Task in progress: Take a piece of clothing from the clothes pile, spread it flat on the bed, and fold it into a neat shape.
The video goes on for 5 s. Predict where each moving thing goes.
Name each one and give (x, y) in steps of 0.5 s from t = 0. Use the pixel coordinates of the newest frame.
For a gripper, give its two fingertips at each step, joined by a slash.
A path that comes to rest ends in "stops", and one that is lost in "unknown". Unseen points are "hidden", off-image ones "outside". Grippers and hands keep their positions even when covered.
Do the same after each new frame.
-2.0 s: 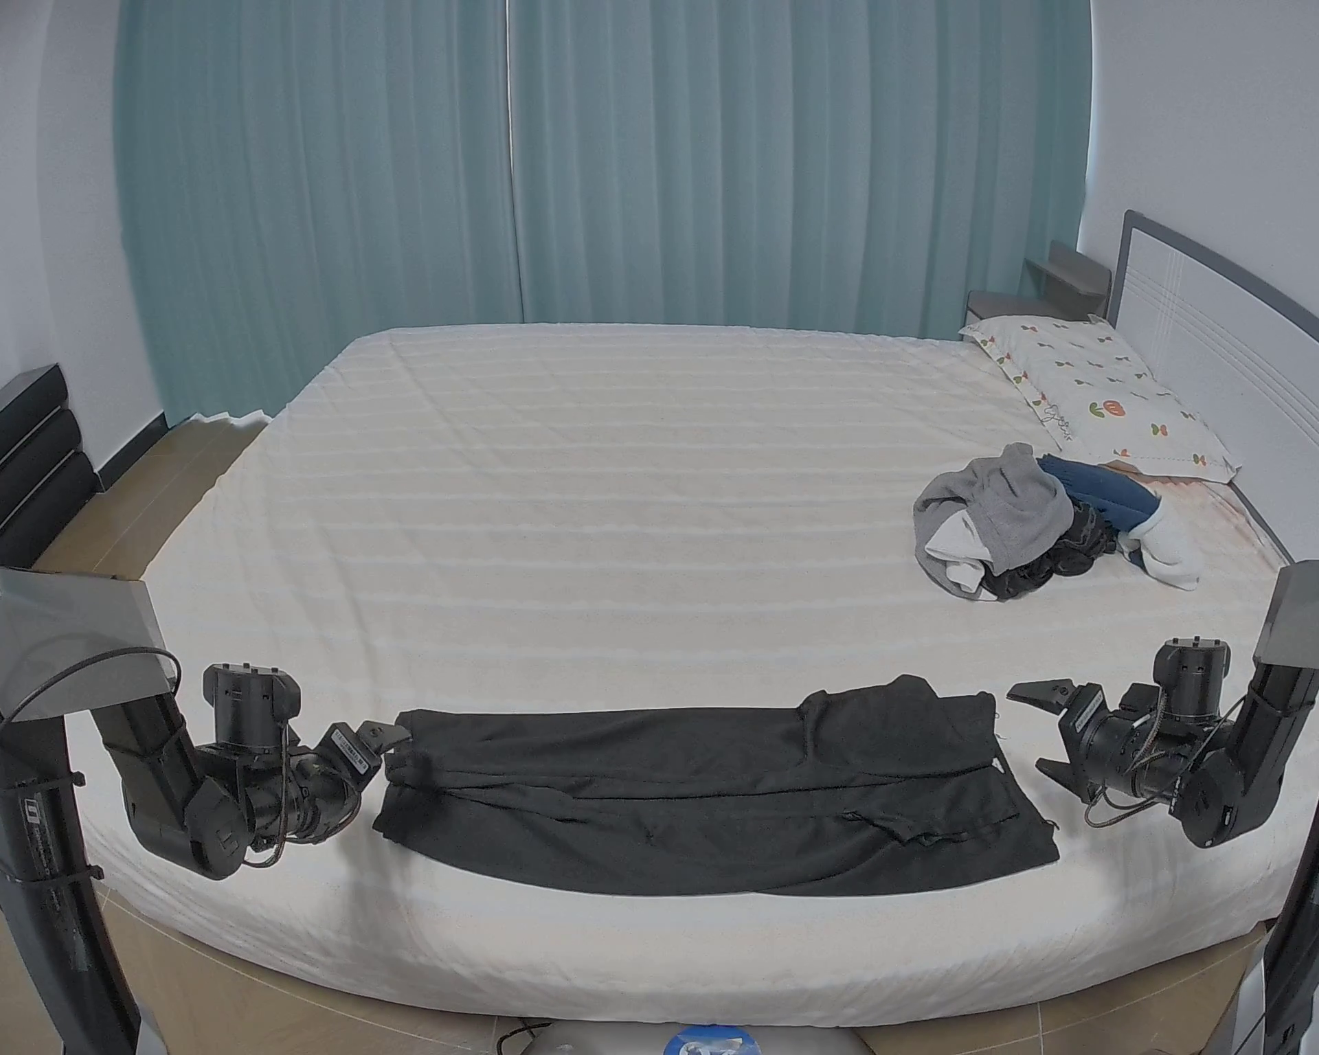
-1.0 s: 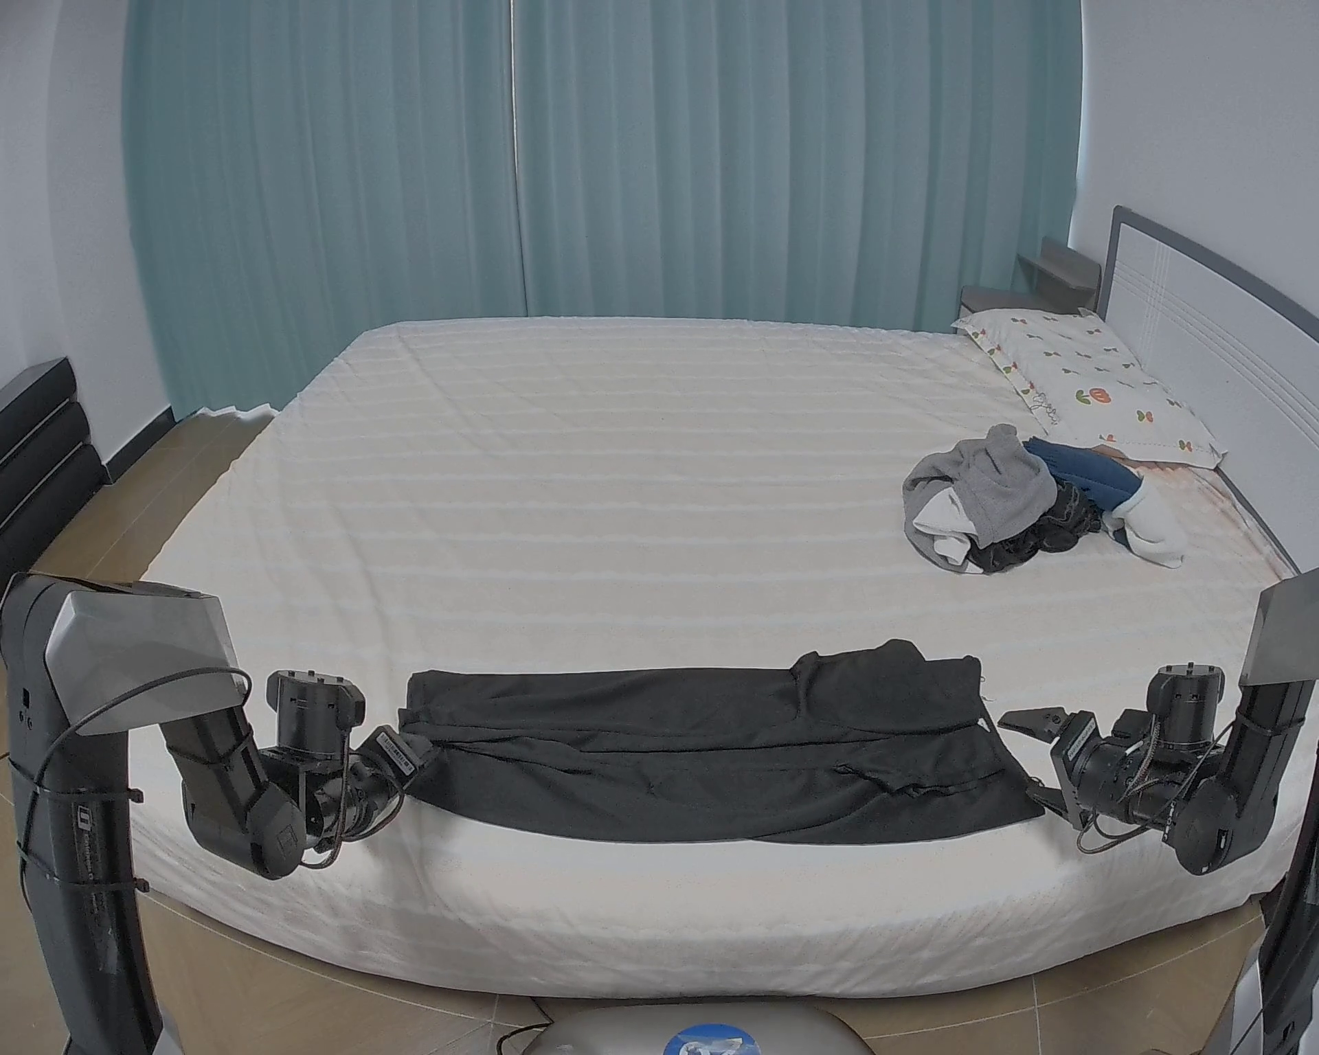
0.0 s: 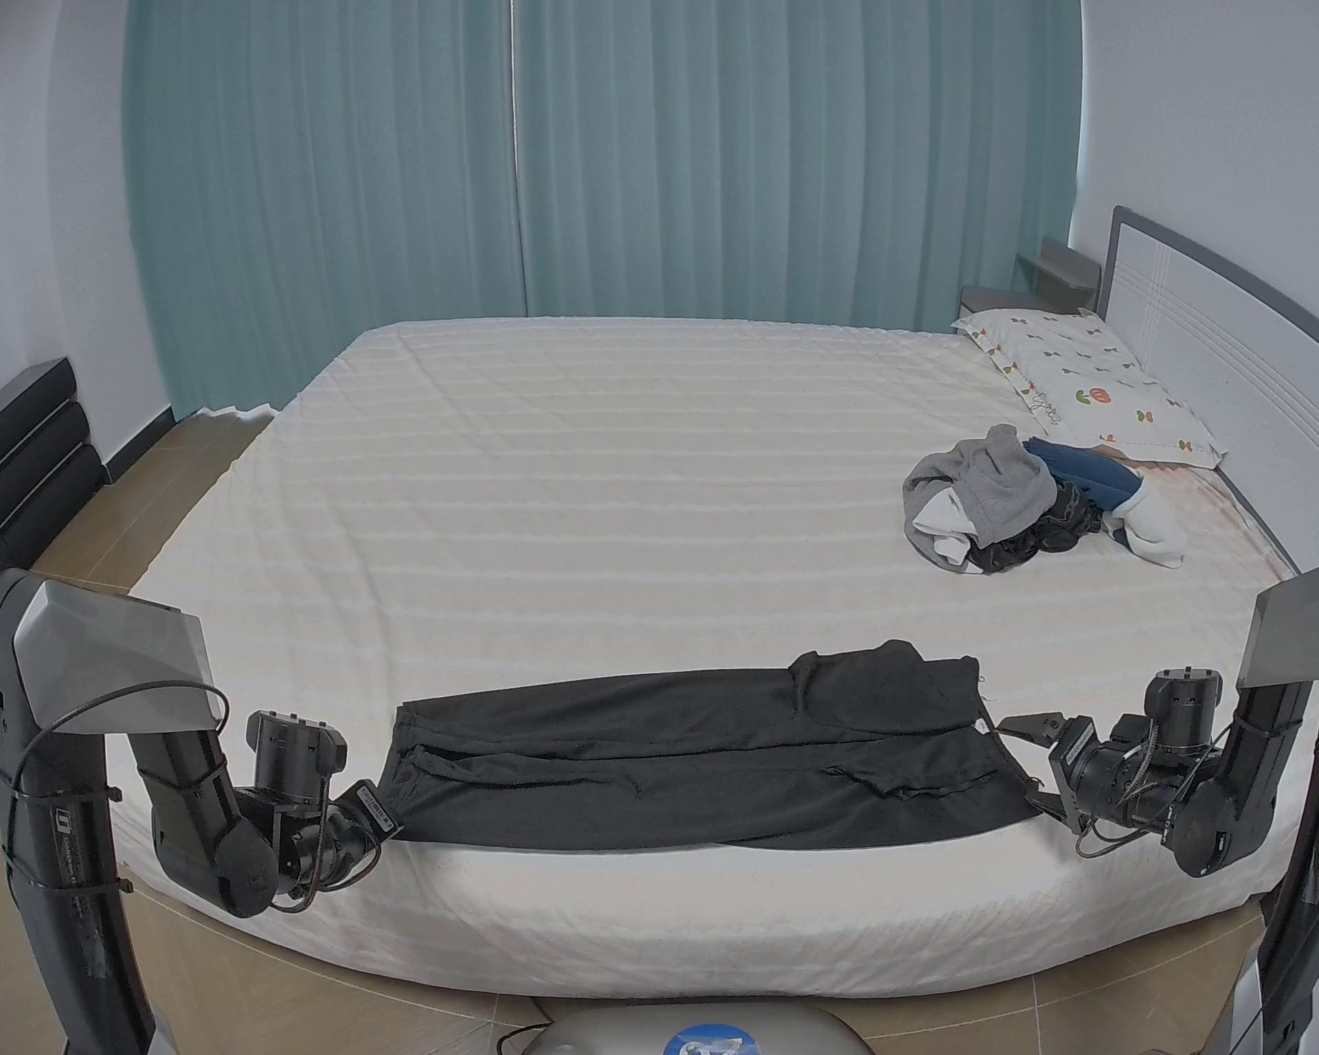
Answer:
robot's left gripper: (376, 823)/(380, 820) (331, 823)/(393, 768) (386, 763)/(441, 696) (438, 760)/(496, 699) (411, 744)/(460, 679) (361, 725)/(404, 655) (383, 735)/(432, 669) (413, 727)/(431, 705) (402, 710)/(405, 706) (413, 696)/(416, 692) (414, 715)/(417, 711)
robot's right gripper: (1006, 718)/(1032, 785) (1005, 719)/(1032, 786) (995, 732)/(1023, 798) (989, 740)/(1018, 805) (989, 740)/(1018, 806) (988, 744)/(1017, 809) (987, 742)/(1016, 807) (987, 743)/(1016, 808) (985, 742)/(1014, 806) (987, 728)/(1014, 792) (950, 714)/(977, 783)

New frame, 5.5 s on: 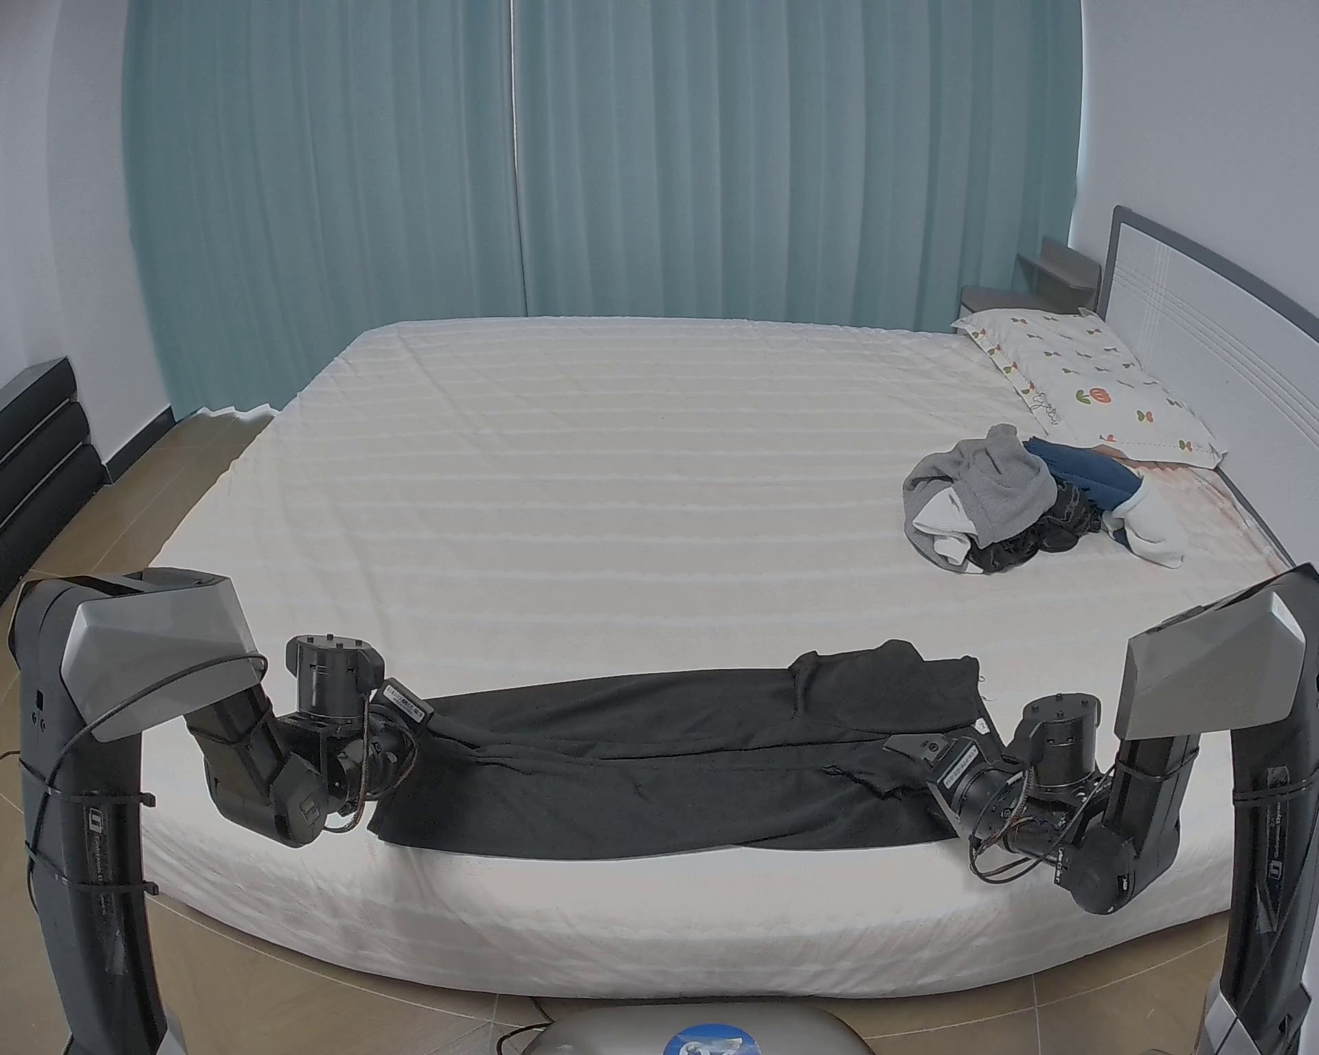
robot's right gripper: (896, 734)/(935, 797) (901, 727)/(938, 779) (923, 759)/(925, 763) (919, 755)/(938, 782) (913, 703)/(944, 773) (903, 726)/(939, 792) (895, 736)/(932, 801) (907, 757)/(915, 770) (916, 758)/(918, 761) (931, 774)/(933, 777) (930, 745)/(978, 802)

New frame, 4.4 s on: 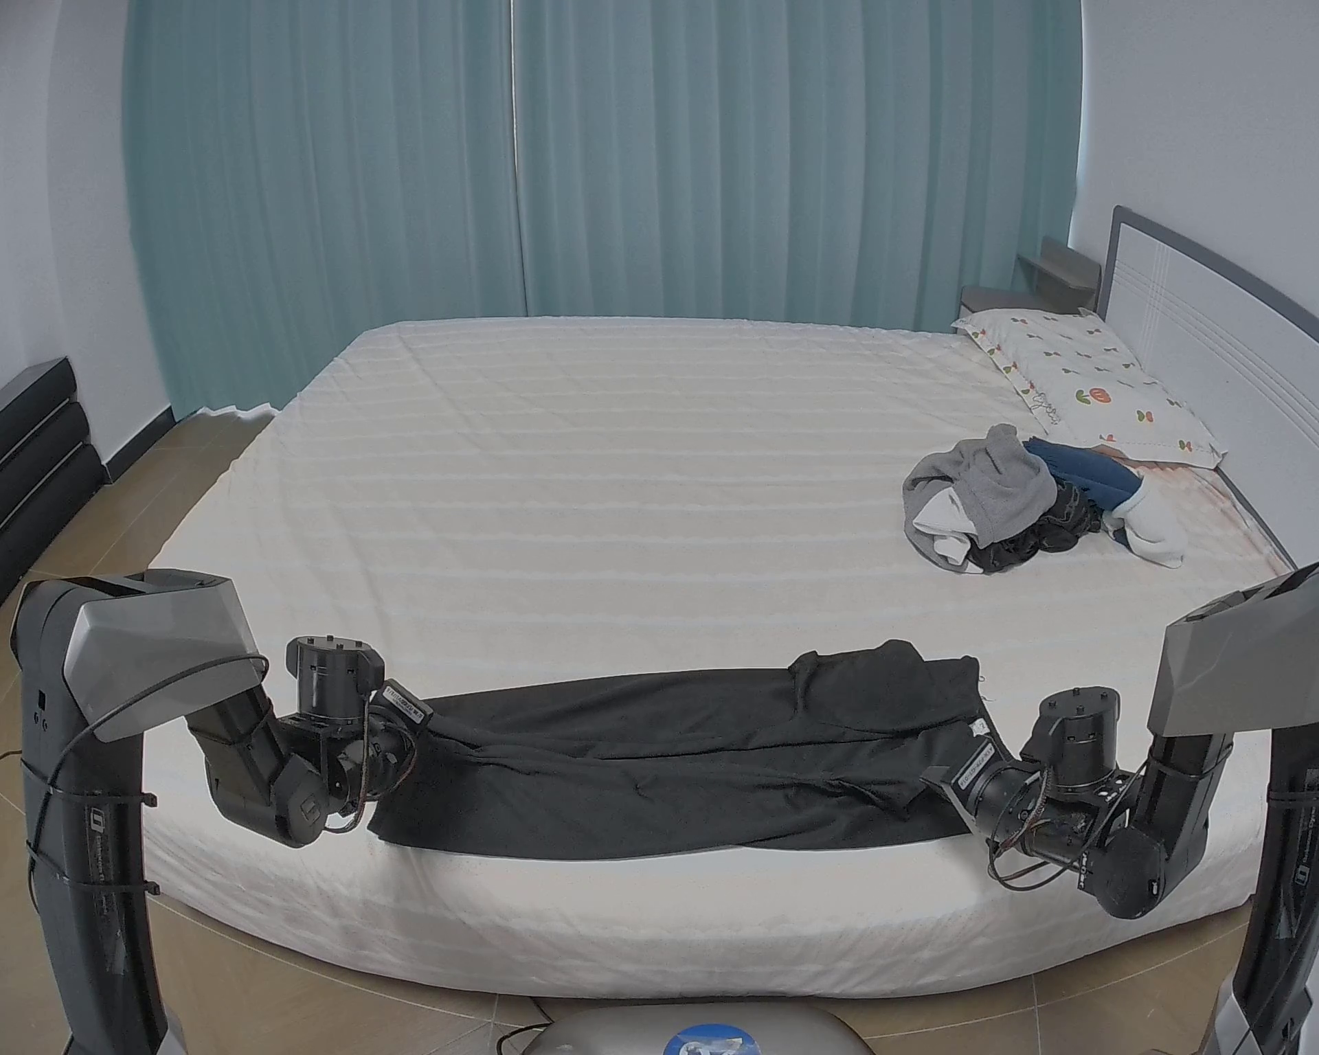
black trousers: (717, 762) (717, 762) (717, 762) (716, 762) (713, 762) (714, 762) (715, 762) (712, 771) (711, 790) (715, 806) (717, 806)
robot's right gripper: (929, 765)/(931, 768) (915, 764)/(965, 819) (969, 705)/(1007, 767) (959, 736)/(983, 769) (976, 759)/(979, 762) (1005, 773)/(1007, 776) (990, 770)/(1025, 812) (998, 716)/(1035, 773) (976, 684)/(1016, 738) (996, 744)/(1044, 791) (1010, 689)/(1056, 736)

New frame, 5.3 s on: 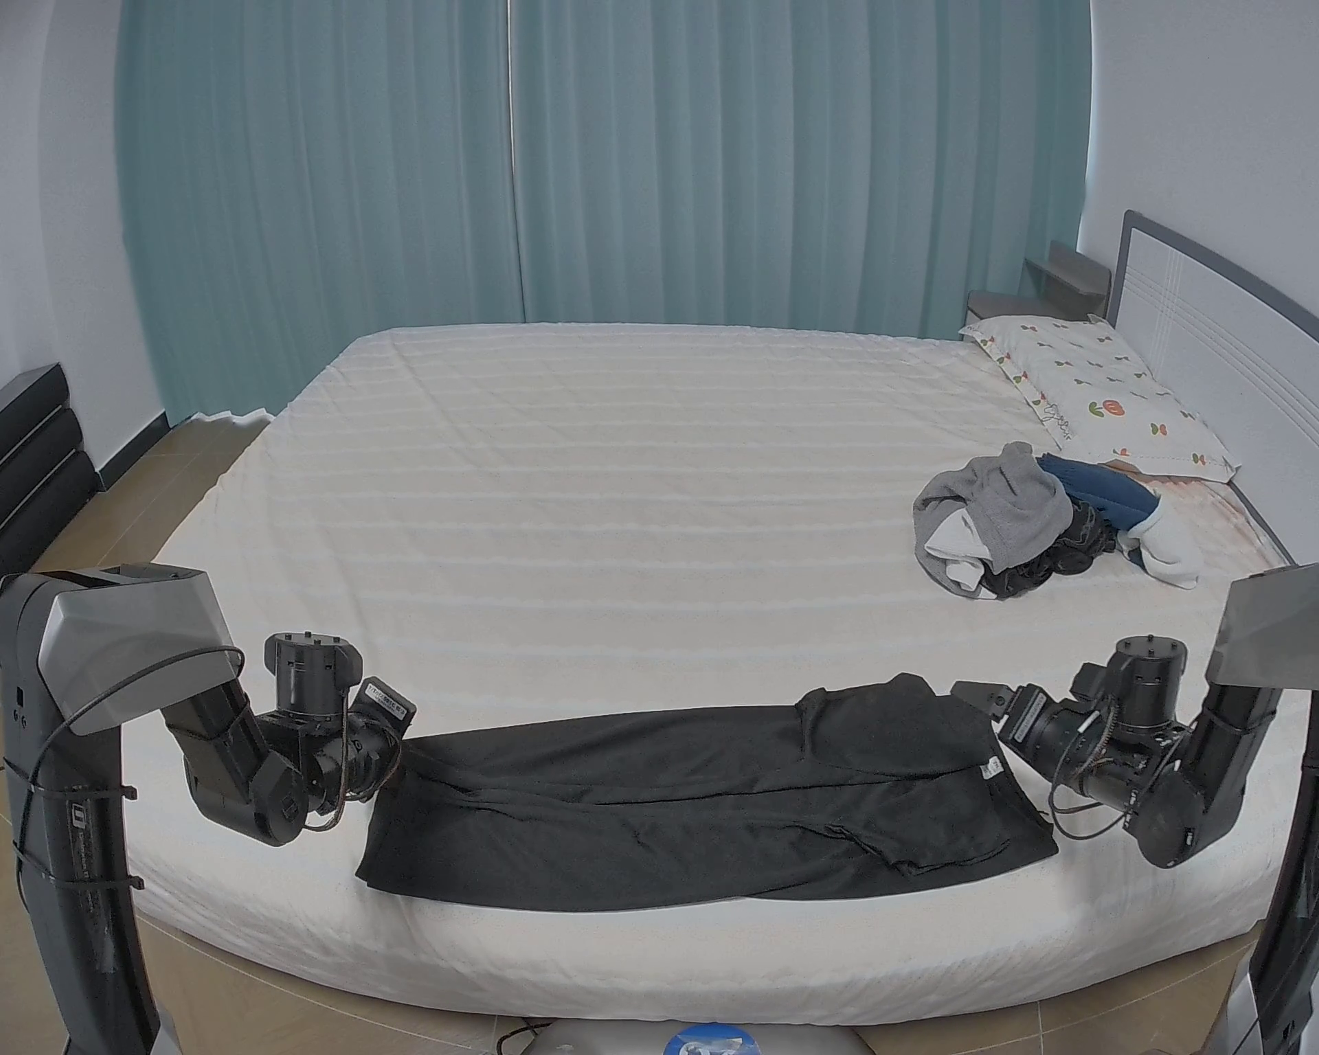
robot's left gripper: (405, 722)/(407, 718) (404, 723)/(407, 719) (405, 724)/(407, 720) (405, 724)/(407, 720) (402, 742)/(405, 739) (381, 757)/(400, 745) (370, 784)/(442, 761) (383, 792)/(455, 776) (406, 794)/(434, 787) (402, 796)/(407, 795) (390, 795)/(396, 794)
robot's right gripper: (960, 679)/(1010, 723) (897, 683)/(952, 722) (916, 700)/(948, 719) (952, 719)/(955, 721) (957, 721)/(1004, 767) (989, 755)/(1012, 825) (984, 782)/(1010, 851) (981, 790)/(1009, 858) stops

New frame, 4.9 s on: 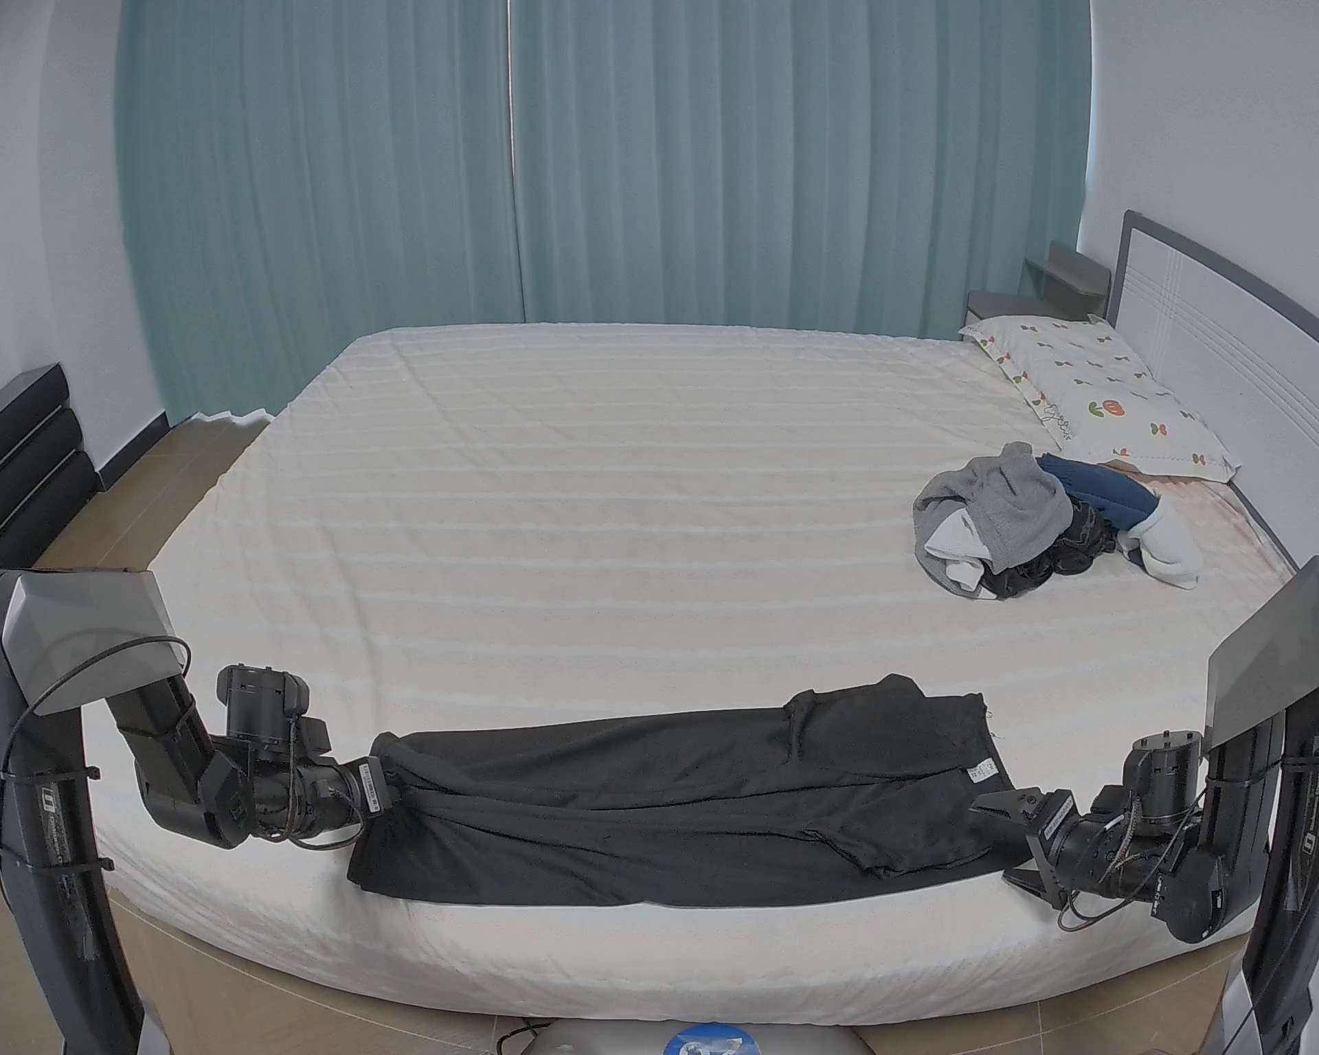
black trousers: (709, 806) (709, 806) (709, 806) (701, 807) (693, 809) (685, 802) (677, 790) (672, 771) (662, 764) (657, 760) (624, 758)
robot's left gripper: (390, 794)/(395, 792) (367, 804)/(435, 782) (369, 774)/(437, 745) (403, 786)/(430, 777) (383, 776)/(389, 774) (358, 762)/(364, 759) (358, 750)/(363, 747) (368, 738)/(373, 734) (421, 723)/(427, 719) (509, 675)/(516, 671) (623, 670)/(631, 666)

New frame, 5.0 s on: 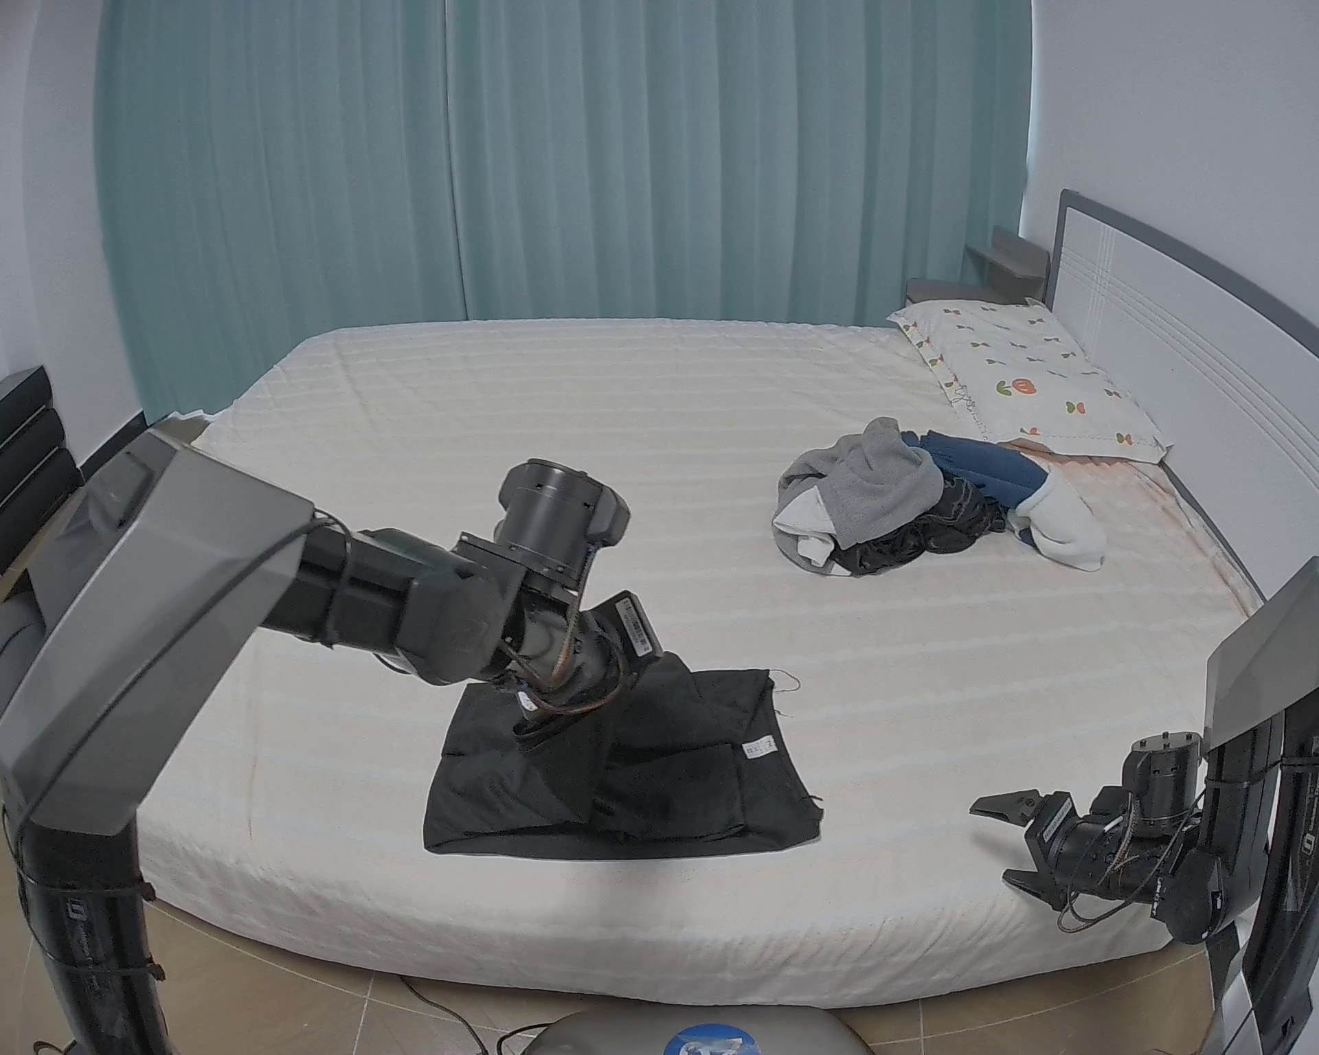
black trousers: (624, 758) (604, 772) (596, 778) (605, 778) (621, 777) (680, 780) (749, 785) (818, 789) stops
robot's left gripper: (623, 670)/(631, 666) (668, 695)/(695, 681) (625, 725)/(719, 672) (526, 756)/(608, 690) (460, 770)/(510, 682) (439, 778)/(487, 693) (438, 784)/(486, 700) stops
robot's right gripper: (979, 798)/(1009, 864) (979, 798)/(1009, 864) (979, 799)/(1009, 865) (979, 800)/(1009, 865) (977, 797)/(1008, 862) (909, 786)/(966, 826) (810, 759)/(897, 780) (827, 756)/(921, 764) (866, 769)/(958, 773) (977, 801)/(1060, 808) (1035, 786)/(1105, 802)

